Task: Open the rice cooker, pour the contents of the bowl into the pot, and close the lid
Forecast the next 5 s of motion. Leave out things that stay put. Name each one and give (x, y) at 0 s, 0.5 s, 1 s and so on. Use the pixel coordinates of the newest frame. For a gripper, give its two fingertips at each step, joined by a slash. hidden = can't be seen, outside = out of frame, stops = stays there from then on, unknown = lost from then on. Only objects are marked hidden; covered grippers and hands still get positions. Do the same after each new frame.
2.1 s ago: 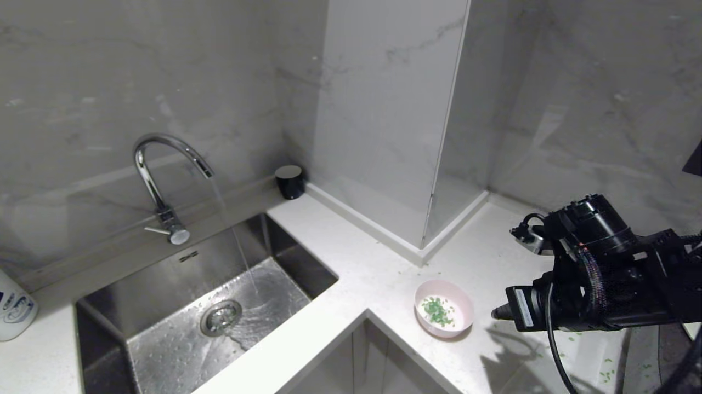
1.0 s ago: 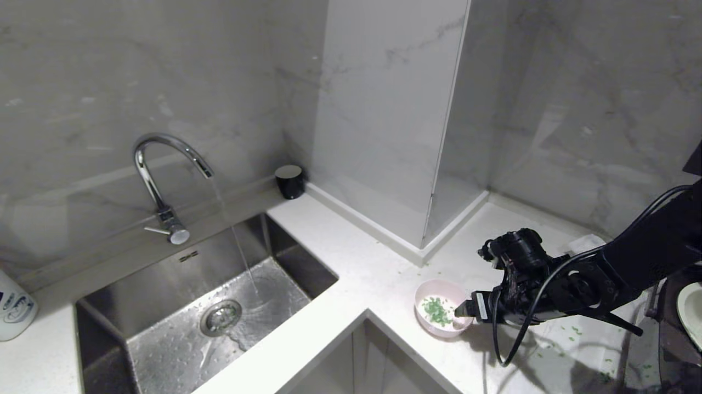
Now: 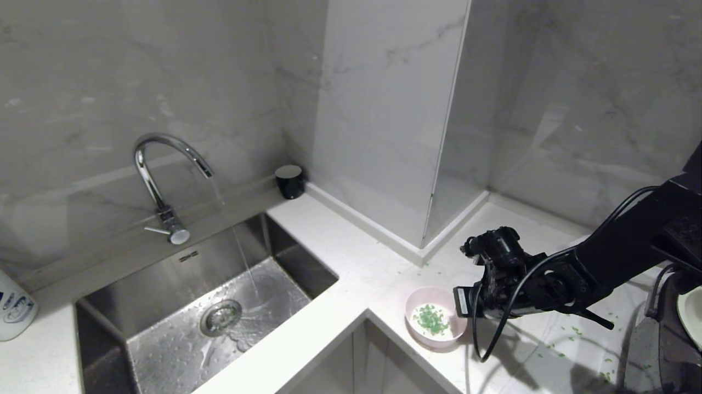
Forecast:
pink bowl with chopped greens: (435, 317) (419, 299) (398, 290) (376, 275) (363, 276) stops
robot's right gripper: (462, 310)/(463, 310) (443, 292)/(444, 292) (424, 285)/(425, 285) (400, 270)/(401, 271) (387, 270)/(389, 270) (378, 266)/(403, 271) (388, 227)/(426, 237) (460, 190)/(513, 199) (625, 185)/(676, 188) outside outside

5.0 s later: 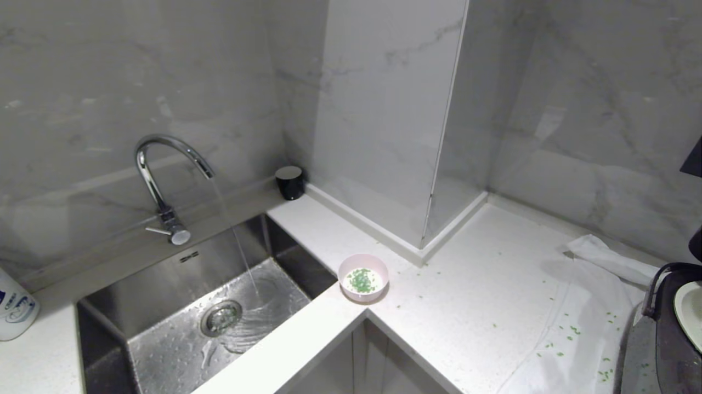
robot's left gripper: outside outside outside (60, 289)/(62, 290) (215, 175)/(217, 176) (303, 191)/(305, 191) (324, 236)/(326, 236) (325, 248)/(350, 245) (325, 262)/(361, 259) (330, 276)/(369, 272) (338, 280)/(361, 278)

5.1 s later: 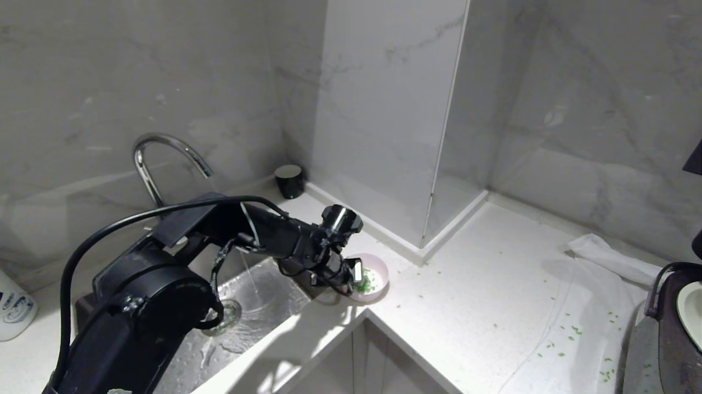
pink bowl with chopped greens: (363, 278) (370, 285) (358, 282) (326, 276) (290, 263) (253, 250) (231, 243) (226, 233) stops
robot's left gripper: (342, 280)/(358, 279) (348, 283)/(349, 283) (337, 278)/(338, 278) (306, 275)/(307, 275) (269, 264)/(270, 263) (230, 253)/(232, 252) (210, 250)/(211, 249) (207, 239)/(208, 238) stops

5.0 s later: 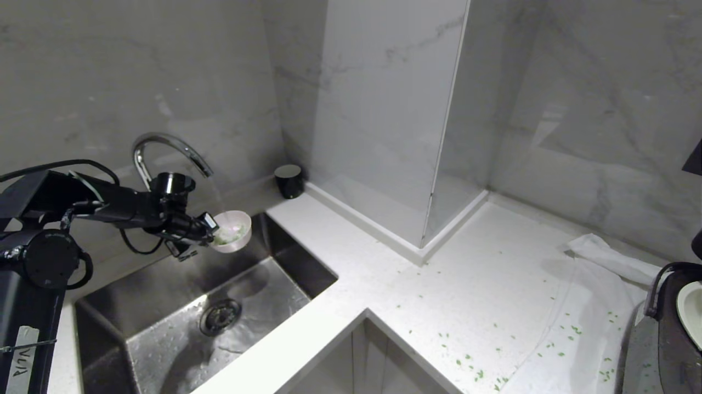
pink bowl with chopped greens: (229, 232) (226, 230) (229, 232) (228, 237) (230, 241) (263, 241) (296, 241) (332, 243) (355, 258) (374, 272) (375, 277)
robot's left gripper: (210, 239)/(211, 239) (208, 237)/(209, 236) (211, 240)/(212, 239) (210, 240)/(211, 239) (209, 249)/(210, 248) (232, 249)/(233, 248) (277, 240)/(279, 239) (313, 241)/(314, 241) (338, 257)/(339, 256) (355, 270)/(356, 270) (345, 273)/(369, 267)

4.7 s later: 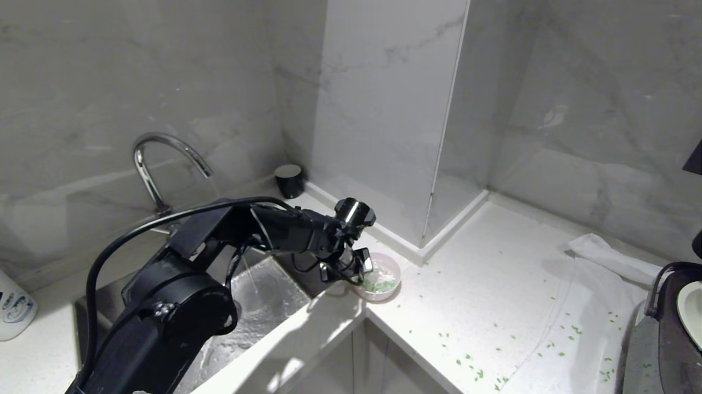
robot's left gripper: (350, 274)/(363, 270) (338, 268)/(368, 259) (307, 261)/(346, 247) (258, 270)/(306, 253) (215, 258)/(264, 240) (170, 252)/(206, 236) (169, 241)/(171, 240) (157, 238)/(158, 237) (148, 241)/(149, 240) (148, 234)/(149, 233) (147, 229)/(148, 229)

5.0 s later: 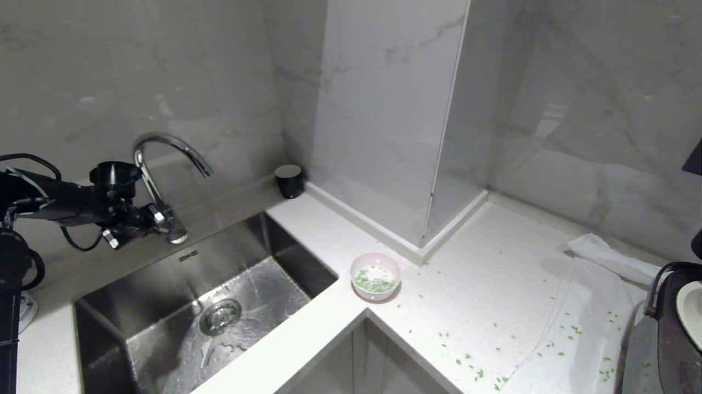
robot's left gripper: (147, 229)/(148, 229) (144, 229)/(146, 228) (155, 233)/(156, 232) (166, 229)/(168, 228) (137, 221)/(139, 221) (88, 247)/(91, 247) (62, 279)/(64, 279) (17, 294)/(20, 294) outside (8, 377)/(11, 378) outside

